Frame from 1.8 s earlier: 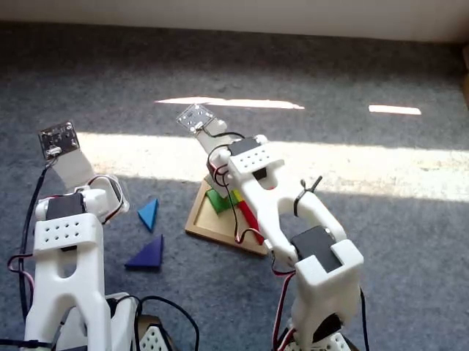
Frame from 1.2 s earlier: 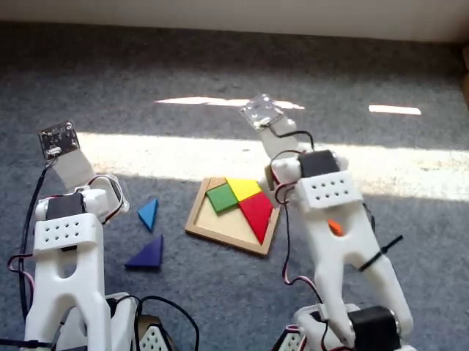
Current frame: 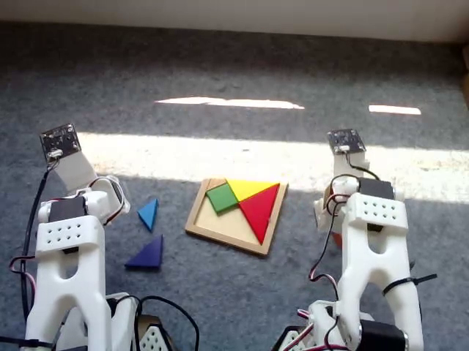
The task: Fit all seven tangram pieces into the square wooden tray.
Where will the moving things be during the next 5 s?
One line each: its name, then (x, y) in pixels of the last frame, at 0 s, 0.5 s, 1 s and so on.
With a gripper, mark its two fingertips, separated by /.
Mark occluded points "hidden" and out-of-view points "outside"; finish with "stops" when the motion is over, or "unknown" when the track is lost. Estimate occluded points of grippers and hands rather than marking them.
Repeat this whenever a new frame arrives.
orange parallelogram: (342, 235) hidden (345, 249) (349, 249) (350, 250) (350, 254) (307, 204) (246, 211) (231, 212) (228, 215) (225, 214)
left gripper: (116, 211)/(126, 206) (118, 212)/(128, 208) (118, 212)/(128, 208) (118, 212)/(128, 208) (118, 212)/(128, 208) (118, 212)/(128, 208) (118, 212)/(128, 208) (118, 212)/(128, 208) (106, 213)/(115, 208) stops
right gripper: (324, 230)/(344, 227) (325, 245)/(347, 241) (328, 246)/(350, 242) (336, 249)/(357, 247) (339, 251)/(357, 250) (341, 252)/(357, 252) (302, 217)/(317, 208) (243, 227)/(256, 213) (227, 224)/(240, 212) (224, 226)/(237, 213) (222, 225)/(235, 211)

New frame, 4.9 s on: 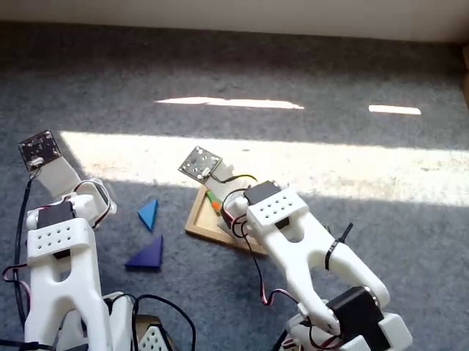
orange parallelogram: (225, 213) (227, 217) (225, 209) (221, 199) hidden hidden hidden hidden (232, 219) (237, 224) hidden
right gripper: (222, 224)/(234, 211) (223, 226)/(236, 214) (220, 220)/(233, 208) (216, 212)/(229, 199) (217, 219)/(230, 207) (213, 232)/(226, 219) (208, 236)/(222, 223) (213, 236)/(227, 223) (223, 228)/(237, 216) (217, 214)/(236, 201) (212, 229)/(229, 215)

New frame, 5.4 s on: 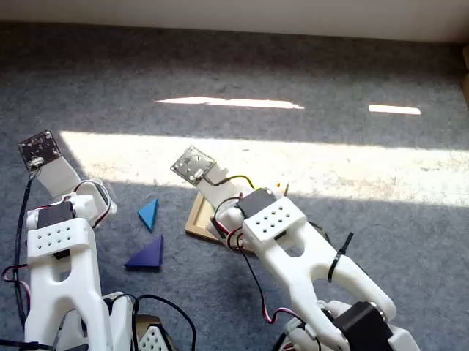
small blue triangle: (149, 214) (149, 214) (149, 214) (149, 214) (149, 214) (149, 214) (149, 214) (149, 214) (149, 214) (160, 211) (174, 207)
left gripper: (104, 213)/(114, 208) (104, 213)/(114, 208) (104, 213)/(114, 208) (104, 213)/(114, 208) (104, 213)/(114, 208) (95, 200)/(118, 186) (112, 201)/(149, 196) (129, 214)/(168, 221) (138, 217)/(164, 223) (154, 210)/(169, 217) (182, 202)/(189, 214)
right gripper: (211, 228)/(228, 214) (217, 231)/(233, 217) (218, 232)/(235, 218) (219, 233)/(236, 219) (220, 234)/(237, 219) (228, 220)/(241, 207) (260, 196)/(270, 188) (275, 184)/(286, 178) (277, 182)/(288, 177) (291, 181)/(302, 176) (318, 176)/(329, 173)

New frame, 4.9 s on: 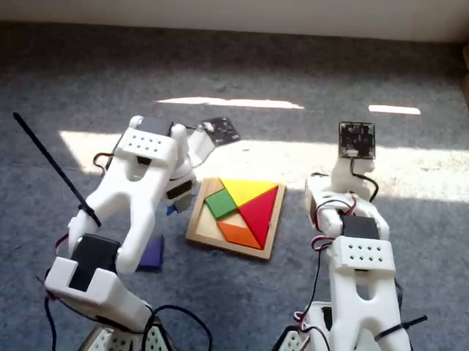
small blue triangle: (174, 207) hidden hidden hidden (234, 219) stops
purple triangle: (149, 256) (149, 256) (149, 256) (149, 256) (149, 256) (149, 256) (146, 256) (141, 246) (139, 244) stops
left gripper: (171, 200)/(180, 212) (222, 211)/(224, 221) (210, 201)/(216, 212) (198, 191)/(209, 203) (181, 192)/(197, 206) (138, 237)/(163, 256) (142, 254)/(159, 268) (142, 246)/(155, 257) (136, 242)/(154, 256) (129, 238)/(153, 256) (129, 238)/(153, 256)
right gripper: (309, 179)/(320, 175) (354, 165)/(366, 167) (354, 165)/(366, 166) (354, 165)/(366, 166) (353, 164)/(365, 166) (346, 163)/(358, 165) (342, 163)/(354, 164) stops

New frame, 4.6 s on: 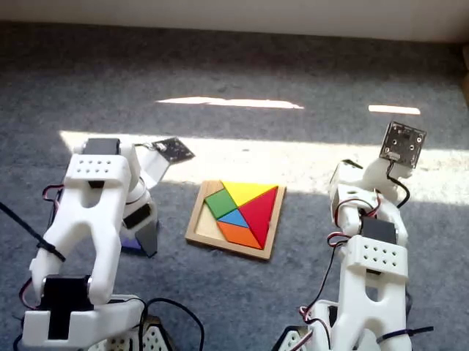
purple triangle: (136, 242) (136, 242) (136, 242) (136, 242) (151, 232) (165, 223) (189, 223) hidden hidden hidden hidden
left gripper: (128, 237)/(152, 256) (130, 238)/(153, 255) (132, 239)/(154, 255) (135, 240)/(155, 254) (149, 230)/(165, 241) (163, 221)/(176, 227) (184, 220)/(196, 224) (196, 225)/(208, 225) (199, 228)/(210, 227) (200, 230)/(212, 229) (200, 230)/(215, 228)

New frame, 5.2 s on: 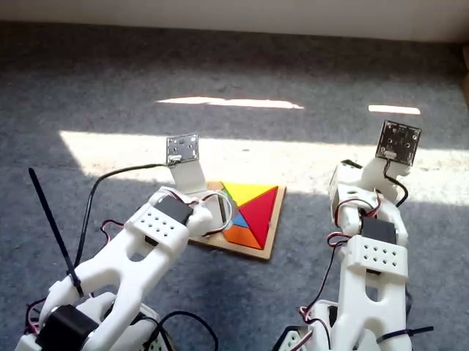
purple triangle: hidden hidden hidden hidden (194, 195) (192, 195) (185, 189) hidden (167, 180) (164, 179) (160, 175)
left gripper: (201, 230)/(217, 227) (204, 230)/(220, 229) (200, 222)/(215, 219) (193, 222)/(207, 218) (173, 206)/(191, 199) (175, 202)/(203, 188) (175, 194)/(198, 181) (166, 192)/(190, 178) (149, 187)/(178, 166) (150, 187)/(175, 167) (153, 178)/(169, 167)

